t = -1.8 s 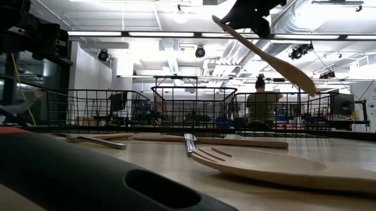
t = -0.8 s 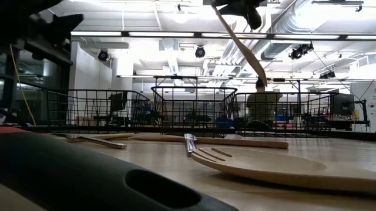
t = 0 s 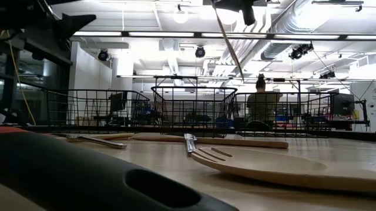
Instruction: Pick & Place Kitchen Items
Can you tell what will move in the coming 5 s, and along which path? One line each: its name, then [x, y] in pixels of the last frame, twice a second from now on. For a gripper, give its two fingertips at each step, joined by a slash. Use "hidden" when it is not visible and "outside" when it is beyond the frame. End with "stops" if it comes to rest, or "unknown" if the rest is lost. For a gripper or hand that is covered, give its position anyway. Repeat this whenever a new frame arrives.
wooden spoon: [230, 46] [226, 45] [224, 47] [221, 49] [214, 49] [205, 49] [205, 50] [206, 50] [204, 49] [202, 53] [202, 53]
robot's left gripper: [96, 15]/outside [132, 0]/outside [182, 20]/[186, 7] [198, 27]/[201, 15] [197, 30]/[201, 18] [194, 31]/[199, 21] [197, 34]/[202, 23] [196, 39]/[202, 22] [201, 37]/[207, 20] [207, 36]/[213, 22] [209, 34]/[210, 29]
robot's right gripper: outside/[213, 4] outside/[206, 1] outside/[212, 1] [211, 3]/[210, 7] [212, 9]/[212, 12] [207, 11]/[207, 14] [207, 10]/[207, 13] [206, 9]/[206, 12] [203, 5]/[202, 8] [201, 7]/[201, 10] [201, 8]/[201, 12]

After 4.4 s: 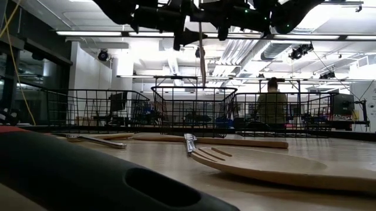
wooden spoon: [201, 53] [202, 53] [200, 55] [187, 65] [185, 84] [185, 97] [184, 98] [181, 103] [183, 117] [186, 125] [186, 125]
black wire basket: [194, 111] [194, 111] [194, 111] [194, 111] [194, 111] [194, 111] [193, 111] [189, 111] [186, 111] stops
robot's left gripper: [208, 35]/[214, 20] [209, 34]/[210, 29] [206, 40]/[208, 36] [191, 56]/[194, 54] [193, 77]/[197, 75] [194, 91]/[198, 89] [196, 91]/[200, 89] [193, 98]/[196, 96] [190, 102]/[200, 97] [189, 85]/[197, 80] [181, 66]/[181, 66]
robot's right gripper: [201, 6]/[200, 10] [201, 8]/[201, 11] [206, 5]/[203, 16] [220, 9]/[215, 25] [220, 13]/[216, 28] [219, 14]/[216, 30] [219, 14]/[216, 30] [219, 17]/[215, 32] [219, 17]/[215, 32] [220, 16]/[216, 31] [222, 12]/[217, 29]

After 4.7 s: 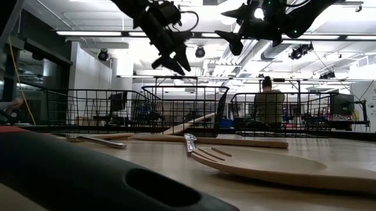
robot's left gripper: [185, 74]/[190, 71] [180, 65]/[180, 64] [182, 61]/[183, 60] [184, 55]/[185, 55] [181, 64]/[182, 64] [184, 102]/[195, 98] [180, 131]/[204, 126] [175, 143]/[198, 140] [173, 149]/[196, 146] [174, 150]/[199, 146] [177, 147]/[202, 143]
robot's right gripper: [221, 14]/[216, 30] [224, 13]/[218, 30] outside/[238, 15] [261, 12]/[258, 29] [269, 12]/[268, 30] [276, 13]/[274, 31] [279, 12]/[275, 31] [280, 12]/[276, 30] [280, 12]/[276, 30] stops

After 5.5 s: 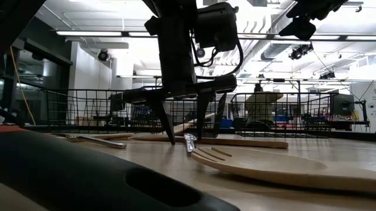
metal table knife: [190, 142] [190, 142] [190, 142] [188, 143] [185, 141] [198, 114] [226, 57] [247, 40] [247, 39] [247, 33] [249, 31]
robot's left gripper: [175, 145]/[200, 142] [174, 152]/[201, 149] [175, 148]/[201, 149] [180, 149]/[192, 149] [184, 149]/[188, 149] [201, 127]/[204, 127] [228, 59]/[231, 58] [244, 45]/[246, 43] [247, 40]/[248, 39] [250, 29]/[251, 27] [250, 29]/[251, 27]
robot's right gripper: [286, 17]/[280, 34] [287, 18]/[280, 35] [290, 20]/[282, 36] [290, 20]/[282, 36] [290, 20]/[282, 36] [291, 20]/[283, 36] [291, 20]/[283, 36] [290, 17]/[283, 34] [265, 24]/[265, 38] [240, 33]/[242, 47] [240, 37]/[241, 45]

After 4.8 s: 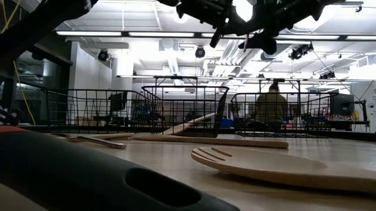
metal table knife: [248, 32] [250, 30] [250, 30] [250, 30] [249, 32] [251, 36] [253, 40] [262, 49] [268, 61] [273, 74] [275, 80]
robot's left gripper: [250, 29]/[251, 27] [250, 29]/[251, 27] [250, 29]/[251, 27] [250, 29]/[250, 27] [249, 31]/[252, 25] [248, 33]/[251, 27] [240, 41]/[243, 36] [226, 40]/[229, 35] [213, 49]/[216, 45] [207, 50]/[210, 46] [207, 49]/[210, 44]
robot's right gripper: [237, 35]/[239, 46] [243, 39]/[243, 40] [243, 39]/[243, 40] [243, 38]/[243, 39] [242, 38]/[242, 38] [243, 42]/[243, 42] [248, 50]/[248, 50] [261, 59]/[261, 59] [278, 79]/[278, 79] [289, 87]/[289, 87] [290, 88]/[290, 88]

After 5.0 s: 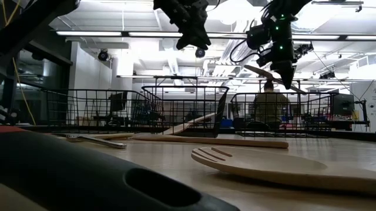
metal table knife: [275, 80] [273, 80] [272, 79] [276, 75] [274, 75] [268, 82] [261, 89] [261, 103] [263, 119] [264, 131] [264, 131]
robot's left gripper: [207, 49]/[210, 44] [208, 48]/[210, 44] [208, 48]/[210, 44] [208, 48]/[210, 44] [207, 49]/[209, 45] [198, 49]/[201, 45] [191, 45]/[192, 41] [184, 45]/[186, 42] [185, 48]/[187, 44] [184, 48]/[186, 44] [182, 50]/[185, 47]
robot's right gripper: [290, 88]/[290, 88] [286, 89]/[286, 89] [287, 88]/[287, 88] [292, 85]/[292, 85] [286, 72]/[286, 72] [255, 73]/[255, 73] [266, 95]/[266, 95] [276, 109]/[276, 109] [285, 108]/[287, 107] [279, 99]/[282, 98] [264, 68]/[266, 69]

